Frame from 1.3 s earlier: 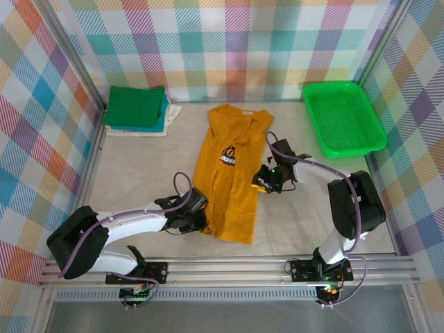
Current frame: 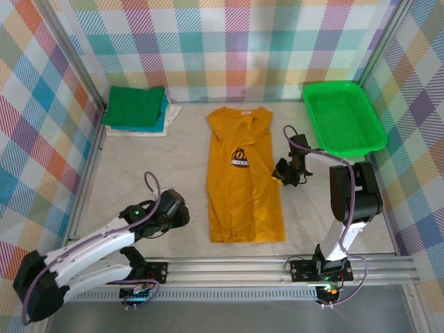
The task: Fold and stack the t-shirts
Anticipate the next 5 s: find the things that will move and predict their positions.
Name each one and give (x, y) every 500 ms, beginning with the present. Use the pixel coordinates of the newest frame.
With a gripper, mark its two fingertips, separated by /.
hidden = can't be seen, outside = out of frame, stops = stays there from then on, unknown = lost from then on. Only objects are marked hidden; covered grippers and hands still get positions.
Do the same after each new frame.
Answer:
robot's left gripper: (171, 217)/(184, 214) (182, 210)/(194, 209) (181, 210)/(193, 209) (180, 211)/(193, 209) (180, 212)/(192, 210) stops
robot's right gripper: (273, 178)/(276, 180) (241, 180)/(246, 183) (229, 196)/(234, 199) (223, 198)/(229, 201) (225, 196)/(226, 196) (225, 195)/(230, 197) (222, 201)/(227, 203) (220, 203)/(225, 205) (223, 201)/(224, 201) (222, 199)/(228, 201) (222, 206)/(228, 208)

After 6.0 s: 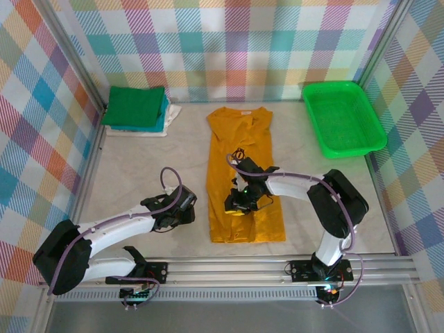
robot's left gripper: (176, 214)/(189, 213) (176, 215)/(188, 213) (175, 216)/(188, 214) (175, 216)/(187, 215) (175, 217)/(187, 215) (184, 216)/(196, 215) (207, 230)/(219, 231) (210, 231)/(218, 231) (214, 230)/(215, 230) (208, 228)/(208, 228) (207, 230)/(207, 230)
robot's right gripper: (226, 212)/(231, 213) (223, 219)/(227, 220) (226, 218)/(226, 218) (241, 216)/(241, 216) (244, 211)/(245, 211) (247, 216)/(252, 217) (267, 204)/(279, 209) (273, 225)/(285, 234) (270, 231)/(279, 239) (272, 231)/(279, 236) (269, 235)/(269, 236)

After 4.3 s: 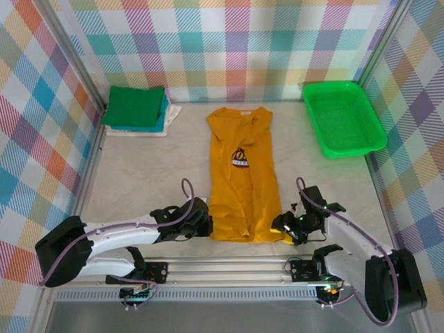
orange t-shirt: (243, 177) (242, 179) (241, 179) (240, 170) (240, 162) (240, 154) stops
robot's left gripper: (211, 226)/(211, 226) (206, 230)/(206, 230) (205, 237)/(205, 237) (206, 210)/(206, 210) (209, 166)/(209, 166) (210, 153)/(210, 153) (201, 139)/(209, 138) (228, 188)/(228, 188) (232, 148)/(233, 148) (207, 124)/(211, 124) (210, 172)/(213, 171)
robot's right gripper: (271, 230)/(281, 238) (270, 233)/(271, 234) (268, 241)/(269, 241) (263, 209)/(264, 209) (267, 169)/(267, 170) (265, 154)/(265, 154) (269, 130)/(273, 135) (259, 183)/(259, 183) (258, 153)/(258, 153) (266, 144)/(267, 144) (257, 167)/(257, 167)

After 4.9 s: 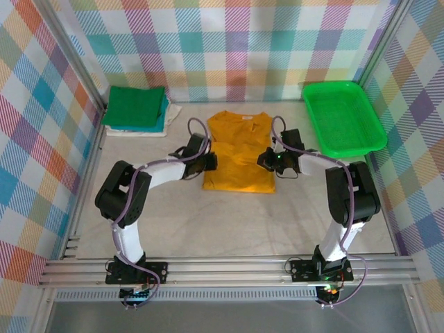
orange t-shirt: (240, 153) (239, 159) (238, 165) (238, 168) (238, 167) (238, 167) (240, 165) (242, 171) (243, 173) (242, 168) (241, 165)
robot's left gripper: (212, 161)/(215, 161) (211, 182)/(213, 182) (200, 191)/(208, 188) (199, 208)/(211, 205) (200, 207)/(209, 205) (204, 202)/(207, 202) (206, 196)/(206, 196) (205, 218)/(205, 218) (210, 176)/(210, 176) (211, 147)/(212, 147) (202, 131)/(211, 131)
robot's right gripper: (257, 163)/(257, 163) (256, 182)/(257, 183) (266, 189)/(274, 195) (268, 201)/(277, 208) (262, 199)/(270, 206) (263, 202)/(264, 202) (264, 199)/(265, 200) (271, 220)/(271, 220) (270, 178)/(270, 178) (268, 153)/(270, 154) (268, 134)/(271, 137)

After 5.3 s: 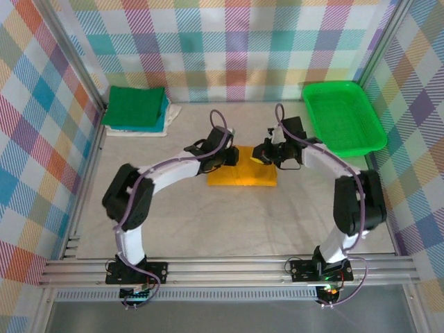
orange t-shirt: (241, 165) (241, 166) (241, 166) (243, 165) (242, 164) (222, 145) (191, 114) (167, 98) (153, 93) (150, 98) (145, 99)
robot's left gripper: (230, 154)/(234, 154) (219, 165)/(229, 164) (202, 166)/(217, 162) (213, 169)/(226, 165) (224, 165)/(225, 164) (199, 134)/(200, 134) (178, 99)/(179, 99) (160, 75)/(161, 75) (138, 82)/(139, 82) (126, 92)/(127, 92) (102, 97)/(124, 97)
robot's right gripper: (252, 157)/(252, 157) (251, 169)/(251, 169) (252, 169)/(252, 169) (252, 169)/(252, 169) (252, 168)/(253, 169) (257, 138)/(268, 143) (255, 159)/(268, 165) (252, 162)/(265, 169) (252, 163)/(266, 171) (252, 164)/(266, 173) (252, 158)/(266, 166)

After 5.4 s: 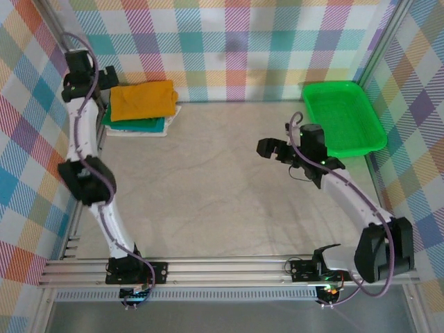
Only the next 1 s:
robot's left gripper: (81, 80)/(108, 74) (121, 164)/(145, 156) (131, 174)/(155, 169)
robot's right gripper: (259, 145)/(277, 149) (290, 154)/(316, 155) (298, 162)/(323, 165)

